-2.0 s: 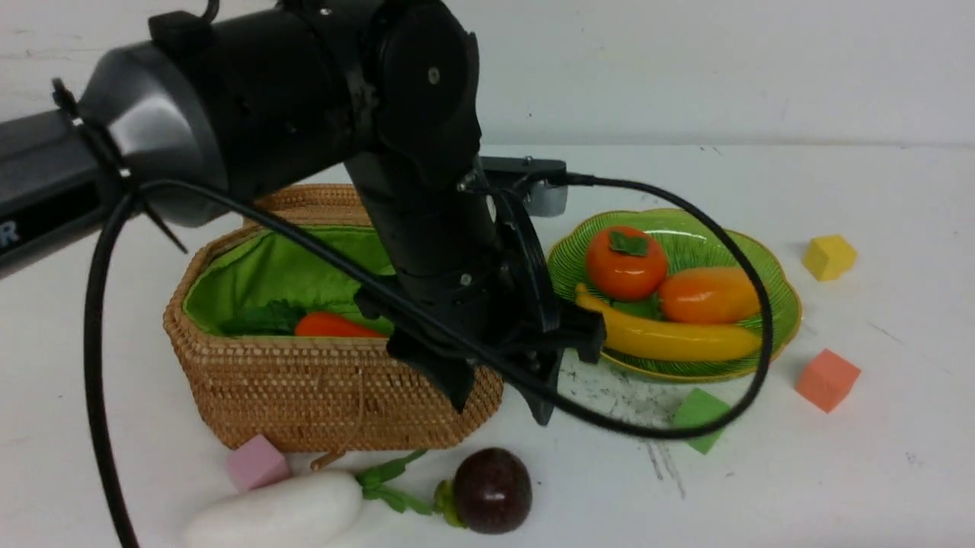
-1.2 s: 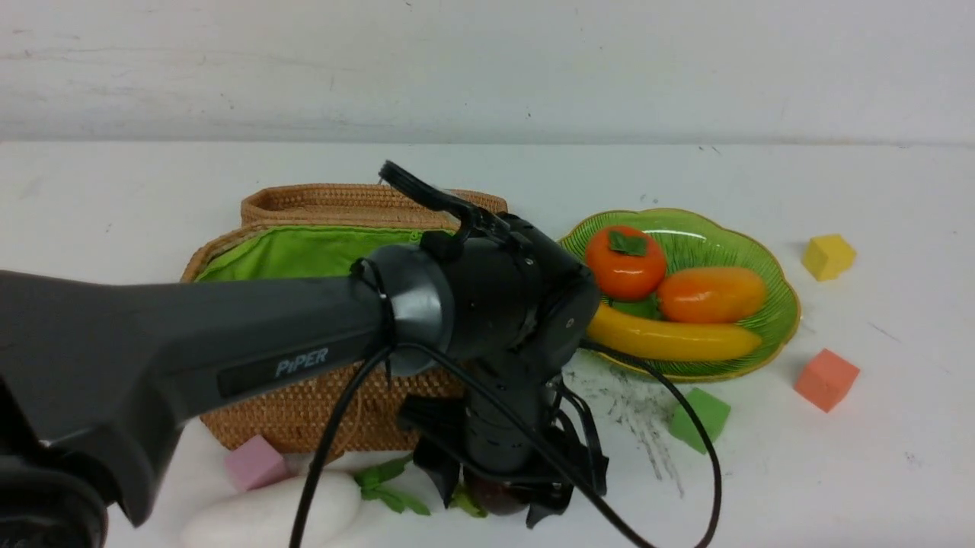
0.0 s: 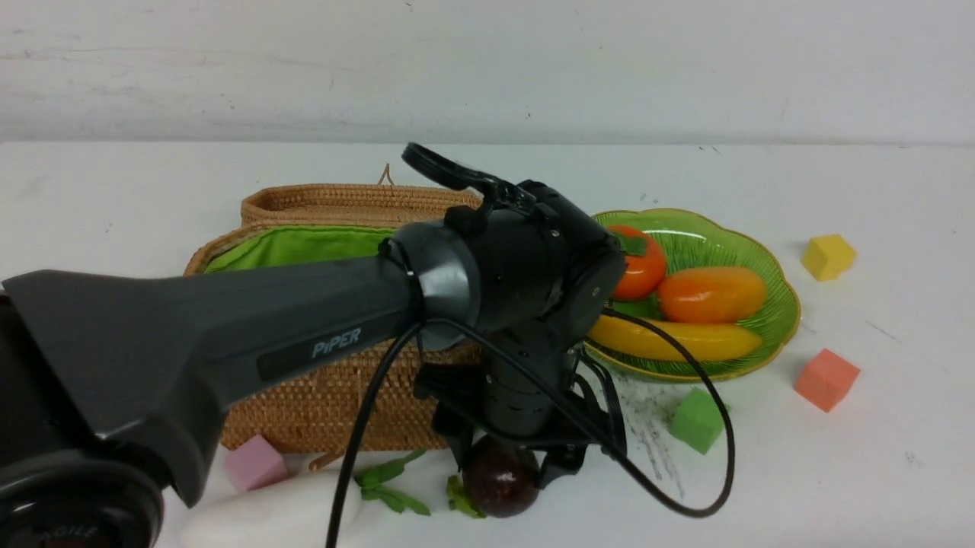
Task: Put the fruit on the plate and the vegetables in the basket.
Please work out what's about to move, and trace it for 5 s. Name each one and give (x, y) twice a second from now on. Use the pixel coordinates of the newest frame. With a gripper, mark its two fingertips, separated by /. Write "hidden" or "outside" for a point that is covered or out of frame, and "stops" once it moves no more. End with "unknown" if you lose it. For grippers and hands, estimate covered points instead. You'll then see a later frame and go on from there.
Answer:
dark purple mangosteen: (497, 478) (524, 507) (551, 504) (584, 443) (635, 342) (652, 280) (647, 284) stops
robot's left gripper: (474, 454)/(542, 476) (511, 504)/(578, 529) (528, 490)/(596, 514) (556, 431)/(623, 452) (619, 309)/(685, 325) (628, 262)/(688, 271) (630, 283)/(703, 295) (575, 186)/(651, 207) (344, 225)/(407, 262) (302, 441)/(333, 491) (269, 472)/(297, 524)

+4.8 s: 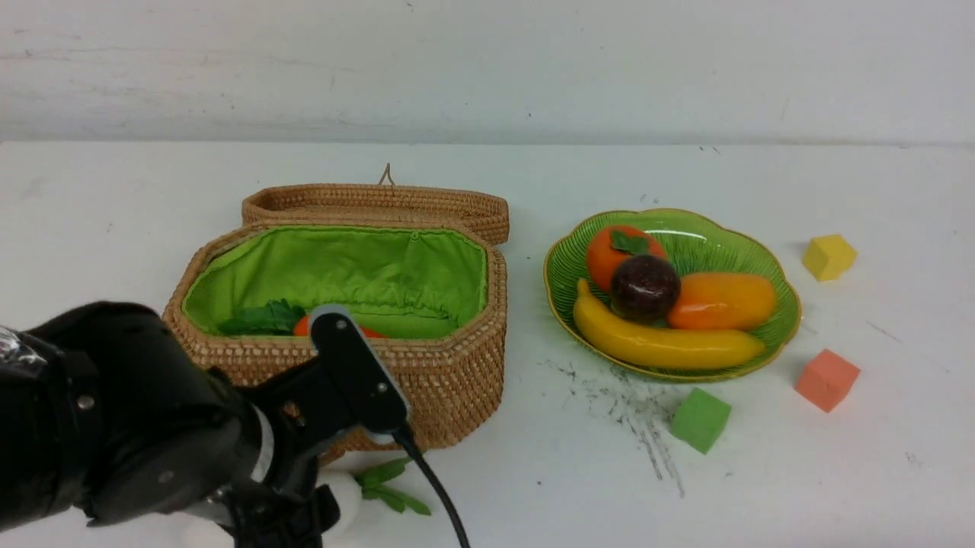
white radish with green leaves: (289, 507) (289, 507) (273, 496) (280, 439) (301, 352) (323, 265) (328, 282) (334, 298) stops
robot's left gripper: (297, 470)/(323, 519) (277, 467)/(317, 546) (289, 504)/outside (181, 467)/(214, 538) (279, 191)/(315, 256) (336, 232)/(354, 290) (325, 227)/(359, 297) (305, 213)/(362, 268) (149, 388)/(195, 417) outside outside

